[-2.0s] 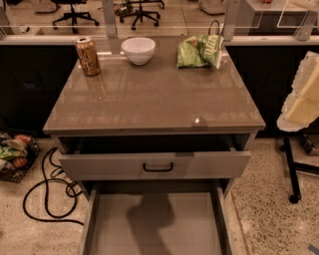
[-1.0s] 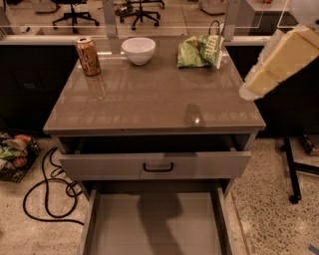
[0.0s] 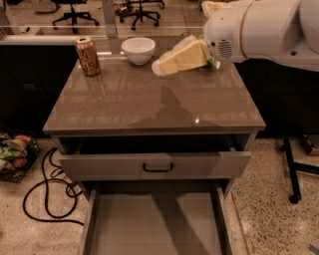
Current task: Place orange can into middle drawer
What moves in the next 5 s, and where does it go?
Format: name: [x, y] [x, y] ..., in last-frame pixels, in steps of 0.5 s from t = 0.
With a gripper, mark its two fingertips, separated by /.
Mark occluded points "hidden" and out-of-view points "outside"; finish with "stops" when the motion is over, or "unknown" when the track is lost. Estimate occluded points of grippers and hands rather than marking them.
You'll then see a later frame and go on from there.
robot gripper: [156, 69]/[205, 7] [138, 61]/[194, 10] [131, 60]/[188, 13] [124, 53]/[174, 15] [116, 46]/[160, 16] [107, 43]/[147, 20] [96, 48]/[135, 29] [83, 53]/[121, 33] [76, 57]/[116, 36] [71, 58]/[109, 38] [69, 55]/[97, 39]

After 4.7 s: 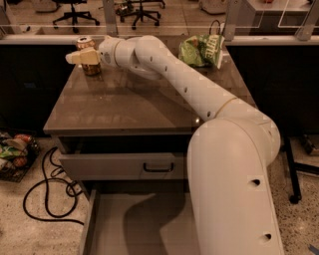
orange can: [88, 56] [87, 56] [86, 56] [85, 57] [88, 55] [93, 53] [98, 51] [106, 60] [119, 73] [133, 88] [148, 108]
robot gripper: [68, 59]/[106, 38] [70, 53]/[92, 39] [70, 51]/[87, 40] [70, 50]/[86, 41] [73, 49]/[89, 39] [77, 47]/[96, 36] [81, 45]/[102, 33] [88, 54]/[112, 41] [100, 67]/[125, 52] [113, 83]/[139, 65] [129, 105]/[154, 84]

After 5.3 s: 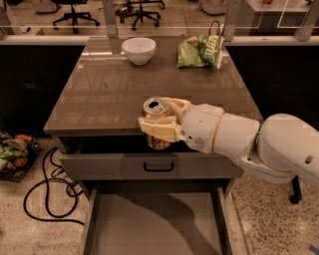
orange can: [158, 124] [160, 145] [161, 152] [171, 162] [183, 177] [175, 188] [167, 198] [160, 198] [153, 203] [149, 211] [144, 219]
robot gripper: [141, 122]/[164, 100] [144, 146]/[166, 124] [146, 153]/[166, 131] [156, 165]/[175, 142] [169, 183]/[186, 159] [162, 195]/[177, 171] [155, 206]/[168, 182] [149, 204]/[162, 183] [143, 210]/[156, 190] [138, 217]/[150, 198] [133, 226]/[145, 206]

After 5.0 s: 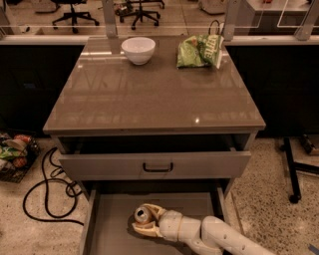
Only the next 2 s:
orange can: [144, 219] [140, 224] [138, 226] stops
robot gripper: [133, 226]/[145, 206] [130, 232]/[142, 212] [127, 235]/[140, 214] [126, 235]/[138, 213] [126, 235]/[137, 212]

